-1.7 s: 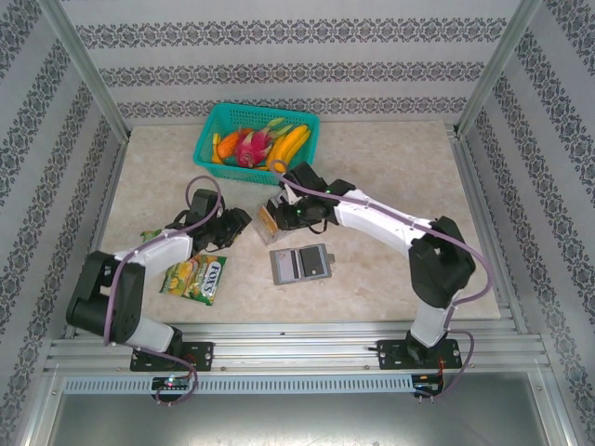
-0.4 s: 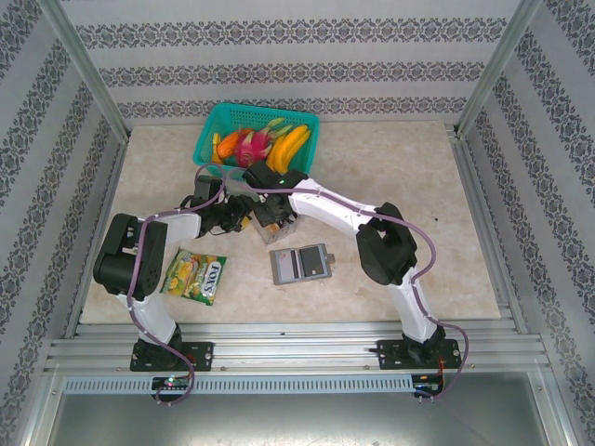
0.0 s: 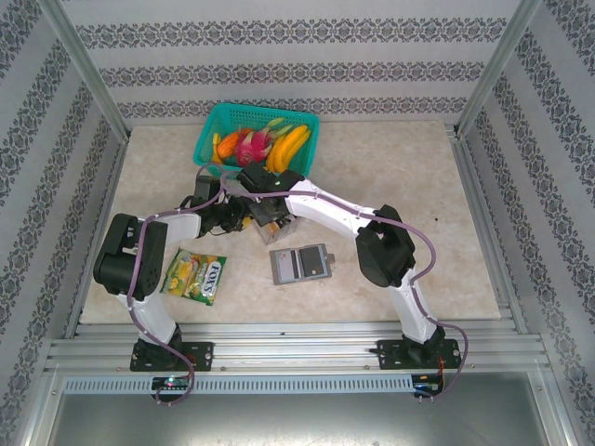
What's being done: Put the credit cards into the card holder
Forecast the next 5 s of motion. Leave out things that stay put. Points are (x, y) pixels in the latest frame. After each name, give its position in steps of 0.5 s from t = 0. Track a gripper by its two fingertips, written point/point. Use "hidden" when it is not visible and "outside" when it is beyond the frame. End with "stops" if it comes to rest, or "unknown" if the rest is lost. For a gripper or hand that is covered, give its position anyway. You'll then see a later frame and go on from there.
robot's right gripper: (264, 215)/(277, 208) (264, 221)/(276, 214) (266, 221)/(277, 215) (270, 220)/(279, 213) (272, 217)/(280, 211) (271, 218)/(277, 213) (272, 216)/(278, 212) (273, 215)/(276, 212) (274, 214)/(277, 212) (275, 212)/(275, 212) (277, 209)/(277, 209)

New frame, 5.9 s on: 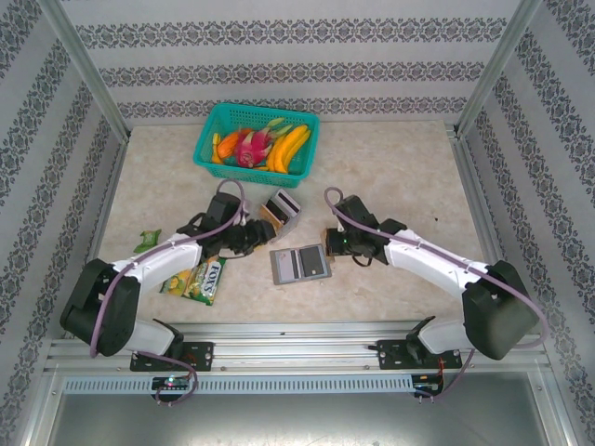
orange credit card: (328, 242) (325, 244) (321, 245) (318, 244) (301, 250) (308, 253) (308, 254) (305, 256) (304, 258) (305, 261) (306, 263)
robot's left gripper: (266, 241)/(276, 235) (269, 261)/(280, 256) (273, 269)/(282, 265) (273, 269)/(281, 265) (270, 261)/(279, 256) (266, 260)/(276, 255) (270, 265)/(281, 260) stops
robot's right gripper: (331, 243)/(331, 243) (331, 248)/(331, 248) (327, 249)/(327, 249) (322, 247)/(322, 247) (306, 249)/(306, 249) (316, 250)/(316, 250) (313, 257)/(313, 257) (311, 256)/(311, 256) (310, 257)/(310, 257) (310, 260)/(310, 260) (315, 264)/(315, 264)

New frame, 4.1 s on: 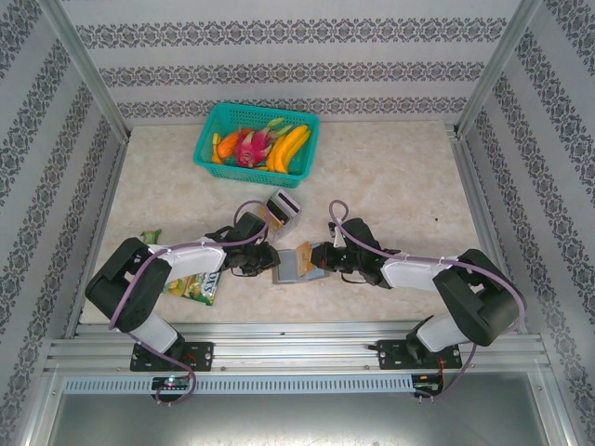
orange credit card: (305, 258) (306, 262) (306, 263) (307, 264) (308, 264) (306, 265) (297, 266) (291, 266) stops
robot's left gripper: (272, 266)/(277, 263) (272, 266)/(278, 264) (272, 266)/(278, 264) (272, 266)/(278, 264) (272, 266)/(278, 264) (273, 266)/(278, 264) (273, 266)/(278, 264) (273, 266)/(278, 264) (273, 266)/(277, 264) (272, 265)/(277, 263) (257, 248)/(266, 243)
robot's right gripper: (310, 258)/(310, 258) (311, 260)/(311, 260) (315, 264)/(315, 264) (312, 266)/(312, 266) (315, 265)/(315, 265) (313, 266)/(313, 266) (305, 265)/(305, 265) (300, 267)/(305, 268) (300, 267)/(302, 267) (300, 262)/(304, 263) (301, 222)/(311, 220)

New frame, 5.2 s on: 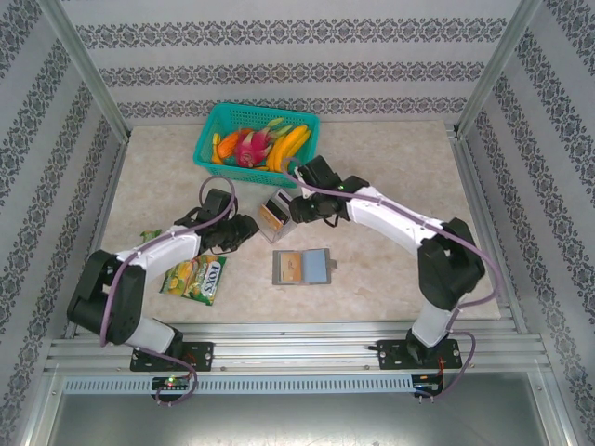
robot's left gripper: (247, 238)/(256, 230) (255, 223)/(265, 214) (257, 223)/(265, 216) stops
robot's right gripper: (296, 213)/(307, 210) (286, 198)/(300, 191) (285, 201)/(299, 194) (290, 202)/(304, 194) (289, 202)/(303, 194) (288, 202)/(301, 195) (289, 201)/(302, 194) (290, 201)/(301, 194) (290, 200)/(301, 192) (291, 196)/(299, 190) (291, 195)/(294, 193)

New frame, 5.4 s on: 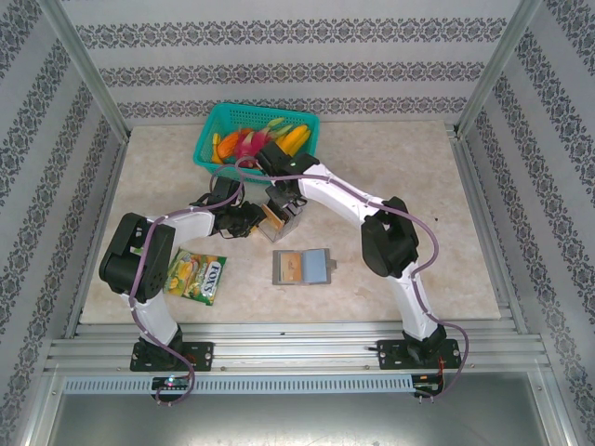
white card with black stripe: (285, 202) (287, 197) (292, 187) (294, 186) (291, 185) (289, 190) (288, 231) (291, 264) (295, 266) (298, 266) (303, 267)
robot's left gripper: (257, 226)/(264, 219) (257, 226)/(264, 219) (254, 213)/(265, 202) (278, 192)/(284, 182) (284, 182)/(285, 180) (284, 182)/(284, 182) (284, 223)/(284, 223) (291, 255)/(291, 255) (292, 258)/(292, 258) (294, 259)/(294, 259) (298, 260)/(298, 260)
robot's right gripper: (289, 193)/(289, 193) (287, 192)/(287, 192) (303, 180)/(303, 180) (302, 183)/(302, 183) (300, 182)/(300, 182) (302, 185)/(306, 190) (324, 229)/(333, 234) (325, 254)/(331, 257) (326, 258)/(332, 261) stops

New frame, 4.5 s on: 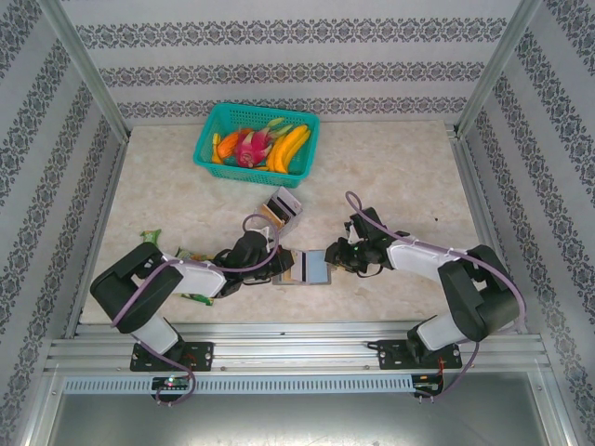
white card with black stripe: (298, 266) (303, 267) (305, 267) (307, 267) (309, 267) (310, 267) (310, 267) (311, 267) (316, 267) stops
robot's left gripper: (294, 259)/(294, 259) (298, 260)/(298, 260) (302, 262)/(306, 260) (300, 262)/(300, 262) (303, 263)/(304, 263) (294, 264)/(301, 262) (296, 262)/(304, 260) (301, 264)/(308, 263) (308, 265)/(315, 264) (310, 266)/(318, 265) (302, 267)/(312, 265)

